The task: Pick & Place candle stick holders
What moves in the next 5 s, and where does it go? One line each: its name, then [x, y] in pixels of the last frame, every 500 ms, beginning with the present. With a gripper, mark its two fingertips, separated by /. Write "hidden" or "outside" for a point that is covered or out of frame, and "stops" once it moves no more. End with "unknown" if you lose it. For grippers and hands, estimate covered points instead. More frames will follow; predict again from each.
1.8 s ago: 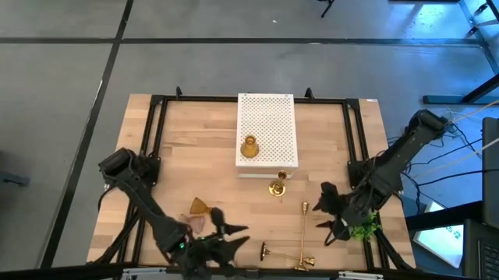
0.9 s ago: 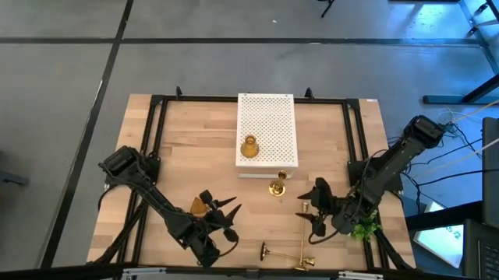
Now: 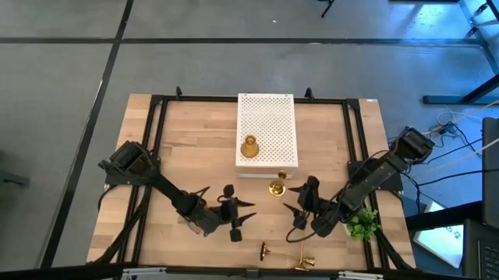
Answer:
short brass candlestick holder: [278, 184] [278, 184] [278, 186] [274, 195] [273, 202] [271, 206] [268, 210] [269, 212] [267, 217] [252, 209] [249, 156]
robot's left gripper: [255, 205]/[257, 213] [255, 208]/[256, 215] [255, 208]/[256, 215] [255, 208]/[256, 215] [255, 208]/[256, 215] [259, 205]/[260, 213] [271, 205]/[272, 212] [276, 209]/[277, 214] [274, 215]/[274, 215] [260, 205]/[260, 205] [247, 129]/[248, 130]
robot's right gripper: [283, 203]/[289, 189] [279, 186]/[287, 174] [270, 192]/[276, 180] [271, 201]/[272, 196] [271, 200]/[272, 199] [267, 208]/[267, 208] [264, 210]/[264, 209] [264, 211]/[264, 210] [266, 219]/[266, 214] [273, 236]/[270, 227] [287, 216]/[282, 207]

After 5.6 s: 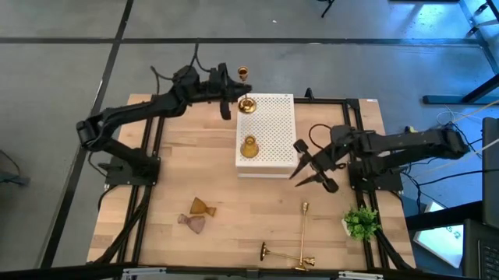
short brass candlestick holder: [246, 92] [247, 97] [248, 101] [248, 106] [245, 109] [247, 114] stops
robot's left gripper: [252, 88]/[252, 88] [258, 86]/[258, 86] [264, 99]/[264, 99] [250, 99]/[250, 100] [251, 107]/[251, 107] [252, 110]/[253, 110] [254, 112]/[254, 112] [254, 112]/[254, 114] [253, 109]/[255, 117] [245, 105]/[248, 117] [233, 127]/[235, 139]
robot's right gripper: [294, 184]/[289, 177] [297, 167]/[292, 160] [299, 175]/[293, 169] [309, 182]/[303, 176] [310, 173]/[304, 167] stops

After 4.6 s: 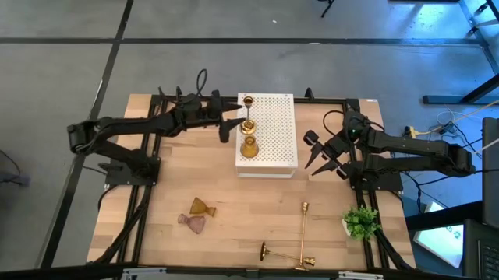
robot's left gripper: [242, 108]/[246, 119] [236, 134]/[236, 146] [244, 175]/[239, 189] [245, 197]/[237, 212] [249, 211]/[241, 227] [247, 215]/[243, 229] [243, 221]/[241, 235] [216, 221]/[220, 231] [188, 218]/[194, 225] [175, 223]/[183, 229] [179, 222]/[185, 227]
robot's right gripper: [311, 175]/[305, 168] [309, 172]/[303, 165] [314, 176]/[307, 170] [321, 182]/[313, 177] [327, 192]/[319, 187] [338, 201]/[328, 196] [335, 200]/[326, 195] [333, 199]/[324, 194] stops

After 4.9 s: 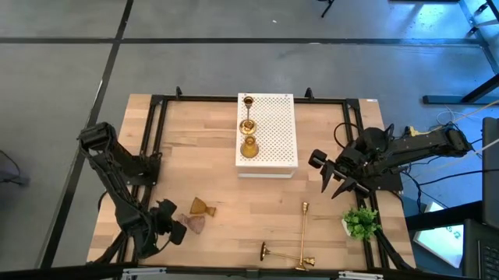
pink glass candle holder: [193, 223] [193, 222] [195, 223] [200, 225] [204, 227] [211, 227] [215, 228] [219, 229] [225, 231] [230, 234] [232, 236]
robot's left gripper: [179, 224]/[186, 229] [178, 218]/[185, 224] [181, 215]/[187, 220] [187, 221]/[193, 226] [192, 226]/[197, 232] [199, 227]/[203, 231] [202, 226]/[205, 231] [203, 228]/[207, 233] [204, 230]/[208, 235] [212, 232]/[215, 237] [219, 233]/[221, 238]
robot's right gripper: [331, 198]/[322, 192] [331, 198]/[322, 192] [330, 197]/[321, 192] [330, 197]/[321, 191] [329, 197]/[320, 191] [300, 186]/[295, 179] [276, 199]/[274, 193] [269, 210]/[268, 205] [261, 227]/[260, 221] stops

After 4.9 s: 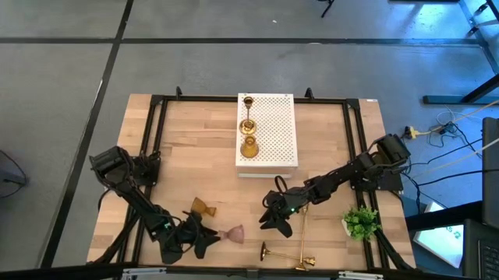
pink glass candle holder: [232, 235] [232, 240] [232, 250] [236, 254] [240, 258] [245, 259] [249, 259] [250, 259] [254, 256] [257, 255] [258, 254]
medium brass candlestick holder: [286, 256] [286, 256] [286, 256] [286, 256] [286, 256] [286, 256] [286, 256] [287, 256] [291, 256] [295, 256] [296, 256]
robot's left gripper: [218, 233]/[220, 238] [217, 239]/[219, 243] [218, 248]/[220, 251] [222, 254]/[224, 258] [222, 260]/[224, 264] [227, 260]/[230, 263] [235, 258]/[238, 262] [235, 258]/[238, 262] [237, 255]/[241, 259] [243, 251]/[246, 255] [240, 240]/[244, 245]
robot's right gripper: [260, 228]/[259, 222] [261, 229]/[260, 223] [261, 230]/[260, 224] [261, 229]/[260, 223] [261, 229]/[260, 223] [261, 229]/[260, 223] [261, 229]/[260, 223] [271, 243]/[269, 237] [272, 251]/[270, 245] [273, 250]/[272, 244] [274, 259]/[273, 254]

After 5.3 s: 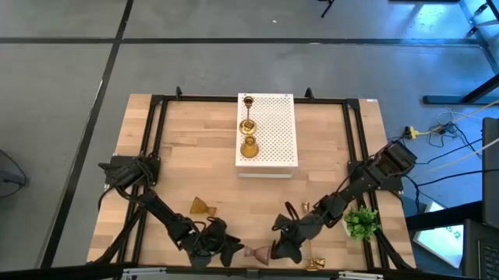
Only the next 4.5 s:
robot's left gripper: [238, 240]/[241, 245] [235, 242]/[238, 247] [234, 243]/[236, 250] [232, 246]/[233, 254] [231, 247]/[233, 255] [231, 249]/[232, 257] [230, 253]/[231, 262] [231, 257]/[231, 266] stops
robot's right gripper: [271, 258]/[272, 253] [268, 266]/[269, 260] [255, 278]/[259, 273] [267, 271]/[272, 267] [262, 265]/[267, 262] [260, 259]/[265, 256] [251, 260]/[256, 256] [251, 263]/[255, 260] stops

